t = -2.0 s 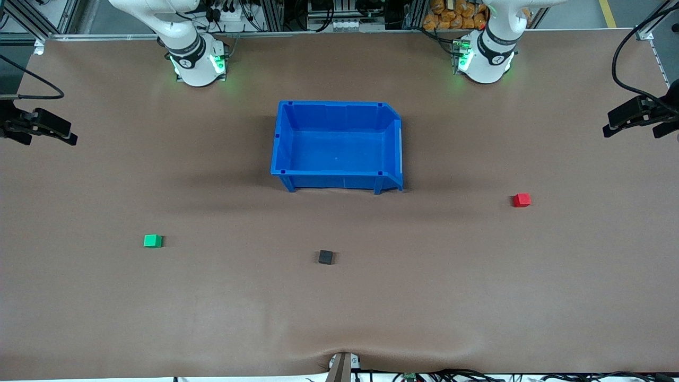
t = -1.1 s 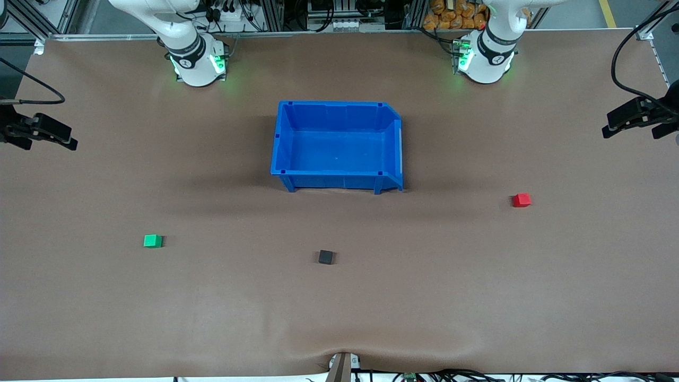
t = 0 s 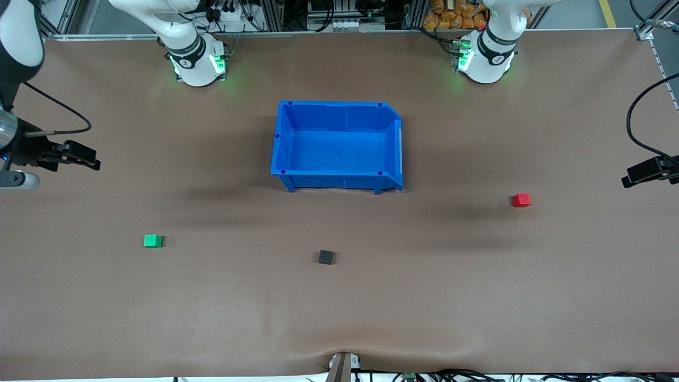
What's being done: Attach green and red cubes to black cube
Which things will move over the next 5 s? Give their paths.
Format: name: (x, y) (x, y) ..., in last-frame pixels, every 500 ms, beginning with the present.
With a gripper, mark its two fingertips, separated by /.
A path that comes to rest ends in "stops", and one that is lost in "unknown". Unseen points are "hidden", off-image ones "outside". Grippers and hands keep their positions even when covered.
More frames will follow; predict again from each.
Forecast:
red cube: (521, 199) (521, 199) (521, 199) (521, 199) (521, 199) (521, 199) (521, 199) (521, 199) (521, 200) (520, 200) (511, 210)
robot's left gripper: (627, 185)/(672, 181) (619, 195)/(659, 191) (579, 211)/(611, 206) (543, 217)/(572, 212) (528, 218)/(557, 215) (516, 213)/(543, 210) (513, 208)/(537, 205) (516, 207)/(534, 206) (516, 207)/(533, 205) (518, 206)/(529, 205) (515, 217)/(526, 214)
robot's right gripper: (59, 168)/(98, 167) (70, 175)/(107, 174) (72, 176)/(109, 175) (67, 184)/(101, 185) (70, 198)/(103, 195) (90, 217)/(122, 213) (99, 230)/(130, 226) (127, 247)/(154, 244) (128, 246)/(156, 242) (132, 245)/(159, 242) (142, 247)/(156, 245)

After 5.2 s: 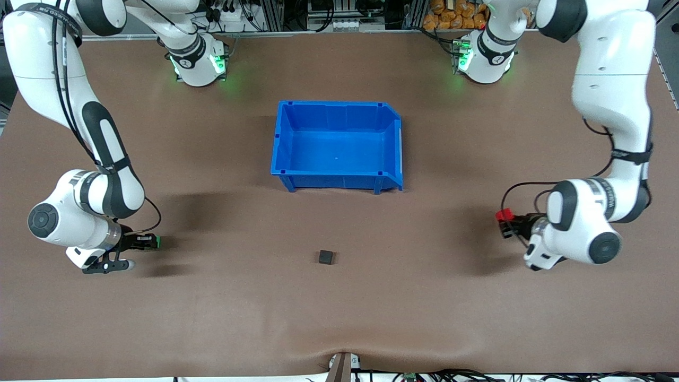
green cube: (153, 242) (147, 247) (147, 257) (168, 261) (192, 257) (207, 256) (223, 253) (240, 251) (259, 260) (281, 260) (295, 257)
red cube: (505, 215) (464, 240) (427, 257) (392, 262) (372, 266) (358, 267) (340, 258) stops
robot's left gripper: (503, 223)/(514, 219) (466, 250)/(473, 243) (424, 266)/(428, 256) (395, 270)/(397, 258) (376, 271)/(375, 258) (361, 272)/(361, 260) (345, 264)/(345, 252) (346, 265)/(346, 253) (345, 263)/(345, 251) (348, 269)/(348, 248) (357, 273)/(360, 245)
robot's right gripper: (144, 247)/(155, 246) (142, 252)/(153, 246) (142, 265)/(151, 254) (161, 268)/(172, 259) (188, 263)/(199, 260) (199, 257)/(207, 262) (217, 250)/(220, 261) (235, 243)/(236, 256) (253, 256)/(252, 269) (278, 254)/(277, 267) (292, 247)/(291, 260)

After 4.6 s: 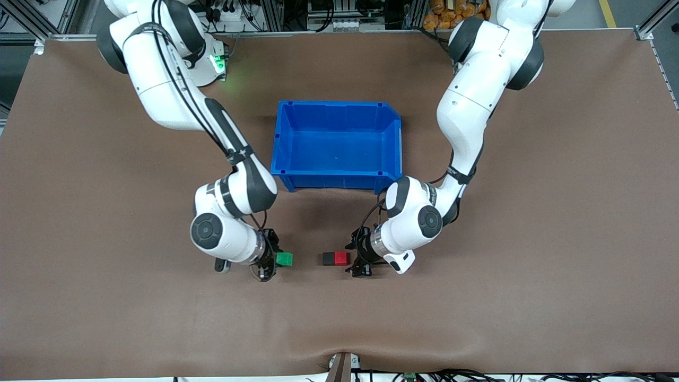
green cube: (284, 259) (296, 256) (307, 259) (314, 258) (319, 255) stops
robot's left gripper: (348, 269)/(348, 247) (362, 274)/(365, 246) (401, 280)/(409, 251) (451, 274)/(466, 246) (506, 249)/(534, 227) (581, 214)/(619, 198) (606, 183)/(650, 177) (595, 166)/(637, 161) (585, 152)/(628, 151) (597, 150)/(643, 149) (607, 148)/(651, 145)
robot's right gripper: (281, 253)/(280, 265) (293, 248)/(292, 260) (303, 254)/(301, 266) (311, 252)/(309, 264) (317, 248)/(315, 260) (316, 242)/(314, 265) (301, 239)/(303, 269) (256, 237)/(269, 266) (210, 229)/(231, 253) (155, 207)/(184, 224) (93, 181)/(127, 187)

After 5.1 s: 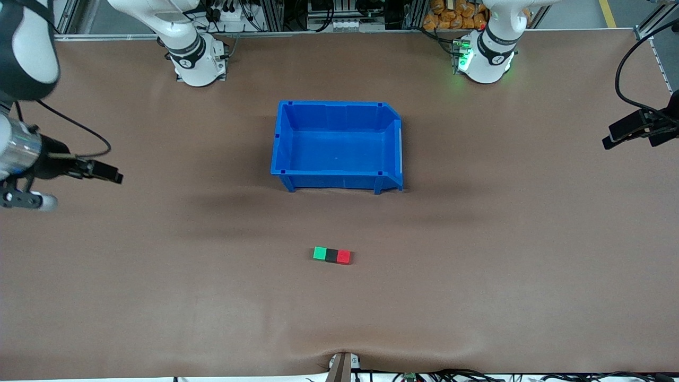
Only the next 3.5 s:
robot's right gripper: (86, 176)/(121, 180) (56, 142)/(94, 143) (49, 125)/(90, 126) stops

